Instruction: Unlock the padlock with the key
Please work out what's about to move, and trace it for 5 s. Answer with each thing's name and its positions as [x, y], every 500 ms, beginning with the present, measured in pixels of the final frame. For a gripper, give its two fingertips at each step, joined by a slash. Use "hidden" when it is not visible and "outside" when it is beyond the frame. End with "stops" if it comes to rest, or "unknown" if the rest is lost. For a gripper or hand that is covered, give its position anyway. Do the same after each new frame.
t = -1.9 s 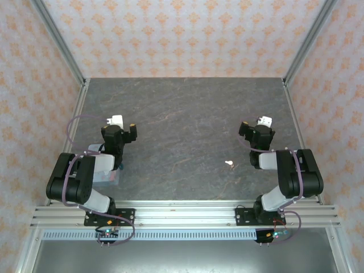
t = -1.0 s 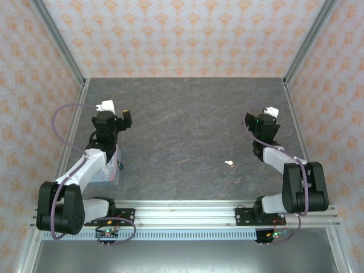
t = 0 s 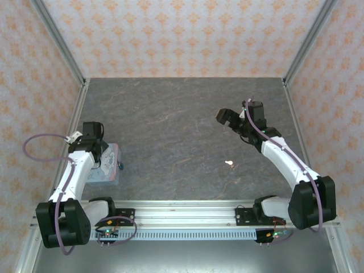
light blue cartoon tin box: [103, 165] [107, 161] [149, 142] [170, 133] [175, 131] [177, 135] [179, 136] stops
small teal padlock: [121, 165] [124, 163] [164, 146] [183, 141] [187, 140] [185, 148] [182, 151] stops
robot's left gripper: [80, 162]/[96, 147] [85, 166]/[100, 150] [122, 143]/[138, 131] [143, 122]/[161, 112] [146, 143]/[162, 132] [156, 133]/[171, 122] [157, 128]/[173, 118] [162, 121]/[178, 112] [155, 123]/[171, 114] [155, 131]/[170, 121] [159, 131]/[174, 121]
robot's right gripper: [220, 115]/[236, 124] [209, 119]/[226, 126] [204, 121]/[220, 128] [193, 112]/[208, 118] [182, 100]/[193, 104] [188, 117]/[196, 121] [193, 122]/[205, 131] [200, 122]/[211, 131] [203, 124]/[215, 134] [219, 145]/[232, 149] [227, 161]/[239, 162]

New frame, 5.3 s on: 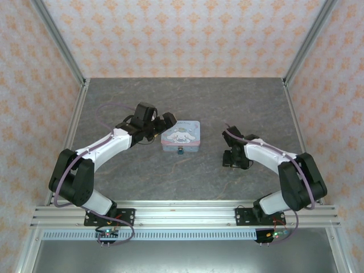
small silver key on ring: [230, 164] [230, 164] [221, 156] [210, 147] [198, 138] [196, 140] [193, 142] [191, 141] [189, 140] [188, 138] [187, 137]
robot's left gripper: [159, 131]/[174, 121] [159, 131]/[174, 121] [161, 131]/[175, 121] [157, 128]/[172, 119] [173, 130]/[184, 120] [178, 132]/[187, 119] [178, 130]/[186, 119] [183, 133]/[188, 124] [183, 134]/[188, 127] [184, 136]/[188, 129] [186, 135]/[188, 132]
robot's right gripper: [228, 164]/[239, 165] [228, 164]/[235, 164] [230, 163]/[230, 163] [216, 148]/[216, 148] [200, 136]/[200, 136] [192, 139]/[192, 139] [195, 141]/[195, 141] [189, 140]/[189, 140] stops

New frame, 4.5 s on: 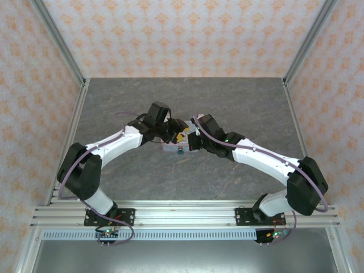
small silver key on ring: [188, 138] [187, 137] [187, 135] [187, 123] [185, 106] [185, 102] [185, 100] [185, 100] [185, 100] [186, 103] [190, 109]
robot's left gripper: [184, 136]/[188, 129] [186, 135]/[188, 132] [188, 133]/[188, 133] [185, 118]/[185, 118] [185, 100]/[185, 100] [183, 94]/[183, 94] [184, 94]/[184, 94] [184, 94]/[184, 94] [185, 95]/[185, 95] stops
robot's right gripper: [190, 138]/[190, 138] [190, 138]/[190, 138] [189, 138]/[195, 137] [202, 119]/[211, 123] [191, 104]/[194, 110] [189, 99]/[190, 103] [188, 98]/[188, 101] [186, 99]/[187, 101] [185, 100]/[186, 101] [186, 102]/[186, 102] [188, 103]/[188, 103]

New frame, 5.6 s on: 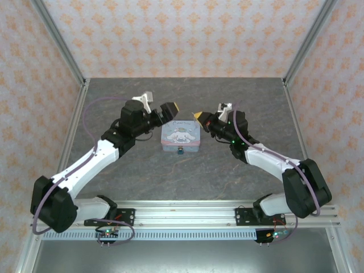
small silver key on ring: [194, 116] [193, 135] [191, 138] [192, 136] stops
robot's left gripper: [163, 115]/[177, 107] [158, 158]/[174, 157] [167, 158]/[181, 158] [175, 150]/[188, 151] [176, 148]/[189, 149] [181, 145]/[193, 145] [180, 146]/[192, 147] [184, 146]/[194, 146] [185, 147]/[193, 144] [184, 146]/[191, 143] [182, 147]/[188, 144]
robot's right gripper: [196, 116]/[196, 116] [193, 137]/[193, 137] [192, 138]/[192, 138] [195, 133]/[195, 133] stops

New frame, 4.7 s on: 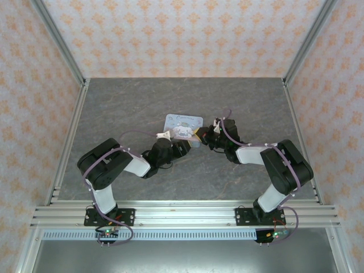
small silver key on ring: [192, 134] [192, 134] [192, 134] [193, 137] [194, 145] [196, 154] [195, 153] [193, 149] [191, 146] stops
robot's right gripper: [195, 132]/[195, 132] [195, 132]/[195, 132] [195, 132]/[195, 132] [196, 133]/[196, 133] [201, 148]/[201, 148] [200, 156]/[200, 156] [196, 151]/[196, 151] [195, 150]/[195, 150] [193, 147]/[193, 147] stops

